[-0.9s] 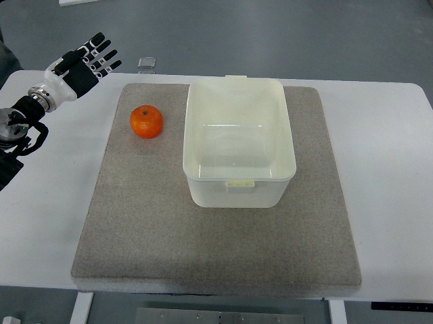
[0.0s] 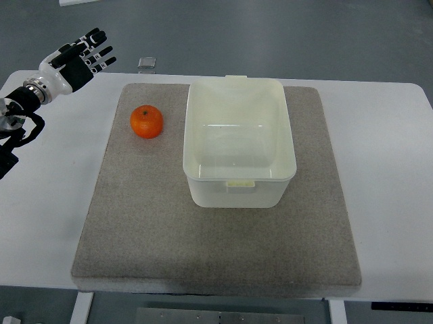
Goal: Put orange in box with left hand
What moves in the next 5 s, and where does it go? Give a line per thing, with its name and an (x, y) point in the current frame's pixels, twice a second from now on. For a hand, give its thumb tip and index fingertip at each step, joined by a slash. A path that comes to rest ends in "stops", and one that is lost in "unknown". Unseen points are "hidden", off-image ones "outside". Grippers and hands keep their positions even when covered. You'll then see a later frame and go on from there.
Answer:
orange: (146, 122) (146, 122) (146, 122) (146, 122) (145, 121) (140, 101) (154, 59) (202, 103) (232, 132) (227, 146) (231, 154)
black and white robot hand: (104, 34)/(97, 30) (121, 80)/(123, 47) (130, 117)/(145, 70) (133, 136)/(160, 94) (140, 139)/(165, 104) (139, 123)/(159, 95) (151, 84)/(177, 54) (194, 125)/(225, 101) (220, 152)/(255, 131) (222, 152)/(265, 119) (213, 102)/(246, 45)

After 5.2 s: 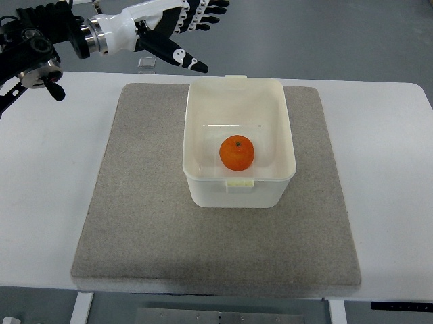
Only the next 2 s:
black and white robot hand: (206, 70)/(229, 3) (145, 33)/(137, 1) (110, 46)/(111, 31) (110, 52)/(114, 43) (108, 55)/(111, 46)

